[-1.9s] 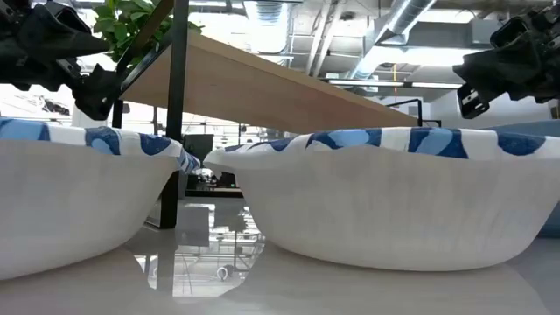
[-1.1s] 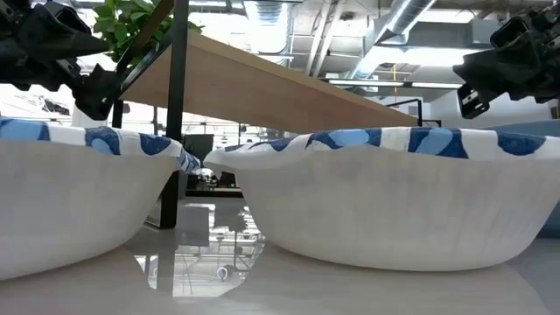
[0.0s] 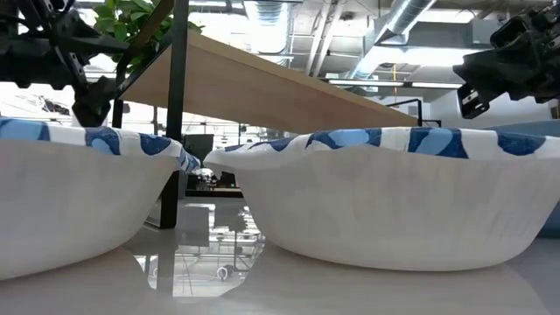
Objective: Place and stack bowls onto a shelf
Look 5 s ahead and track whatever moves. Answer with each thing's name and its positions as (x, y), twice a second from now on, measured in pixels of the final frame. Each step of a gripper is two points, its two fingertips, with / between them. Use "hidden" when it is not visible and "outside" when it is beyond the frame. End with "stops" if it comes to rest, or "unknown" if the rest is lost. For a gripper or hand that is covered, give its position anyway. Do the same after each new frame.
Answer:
robot's left gripper: (153, 81)/(143, 50) (153, 62)/(143, 27) (125, 22)/outside outside outside outside outside outside outside outside (289, 47)/(289, 47)

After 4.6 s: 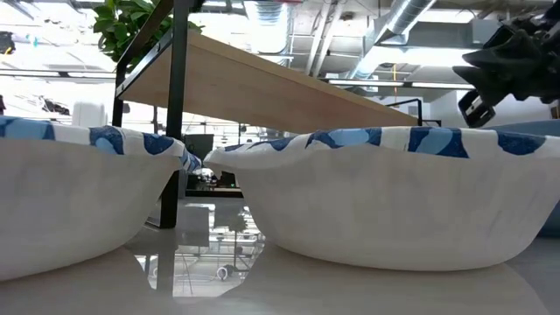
red bowl: hidden (321, 29) (332, 51) (333, 65) (335, 79) (336, 78) stops
robot's left gripper: outside (293, 55)/(293, 55) (297, 66)/(297, 66) (300, 87)/(300, 87) (299, 89)/(302, 87) (301, 80)/(317, 69) (283, 32)/(295, 18) outside outside outside outside

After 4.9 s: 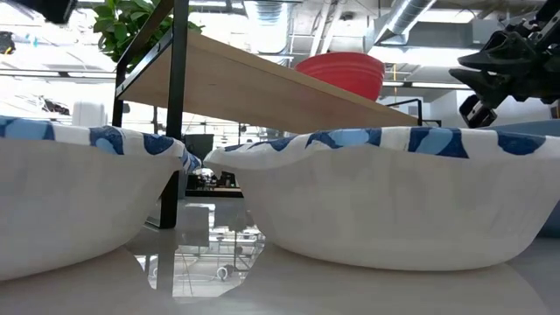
white paper bowl with blue-spotted rim: (32, 194) (32, 194) (23, 187) (0, 153) hidden (238, 0) (230, 18) (233, 33) (239, 41) (243, 44) (247, 44)
robot's left gripper: outside outside/(3, 155) outside outside outside outside (196, 15)/(196, 15) (205, 25)/(205, 25) (208, 44)/(208, 44) (207, 52)/(208, 52) (200, 55)/(219, 38)

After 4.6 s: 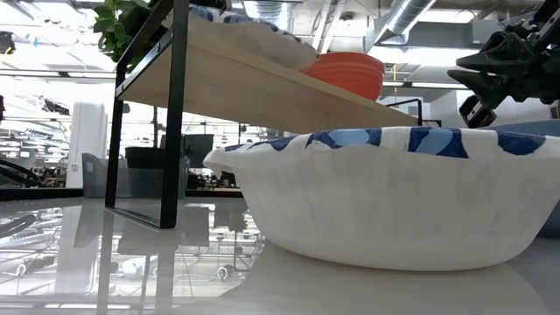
robot's left gripper: (207, 53)/(211, 50) (201, 45)/(222, 25) (221, 1)/outside outside (225, 4)/outside (225, 14)/outside stops
robot's right gripper: (457, 64)/(450, 74) (458, 62)/(451, 72) (464, 130)/(467, 135) (470, 148)/(471, 149) (452, 140)/(454, 141) (462, 158)/(473, 162) (493, 171)/(513, 170) (498, 176)/(526, 178) (515, 190)/(532, 187) (524, 187)/(525, 187) (522, 160)/(523, 160)

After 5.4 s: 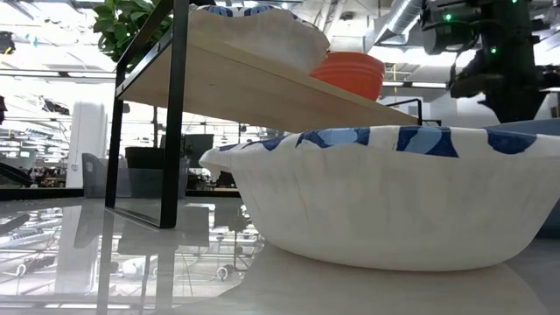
paper bowl with blue lattice pattern: hidden (516, 134) (496, 108) (472, 64) (414, 12) (362, 8) (339, 8) (339, 9) (336, 7) (305, 1) (273, 0)
robot's left gripper: (227, 14)/outside (227, 14)/outside (230, 12)/outside (231, 12)/outside outside outside outside (300, 0)/outside (297, 0)/outside (278, 1)/(279, 1) outside
robot's right gripper: (519, 139)/(520, 139) (509, 111)/(510, 111) (495, 86)/(496, 86) (492, 58)/(493, 58) outside (371, 10)/(371, 11) (360, 13)/(361, 14) (361, 13)/(361, 14) (359, 10)/(362, 15) outside outside

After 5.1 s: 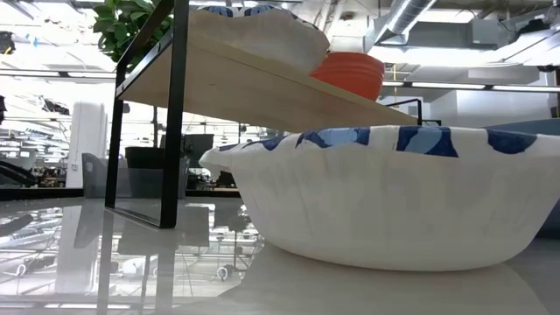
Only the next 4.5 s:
paper bowl with blue lattice pattern: (267, 0) (260, 1) (258, 9) (257, 18) (257, 26) stops
robot's left gripper: outside (226, 5)/(226, 5) (226, 17)/(231, 5) (222, 18)/outside (183, 20)/outside (219, 3)/outside outside outside outside outside
robot's right gripper: outside outside outside outside outside (403, 3)/(410, 21) outside/(481, 20) outside outside outside

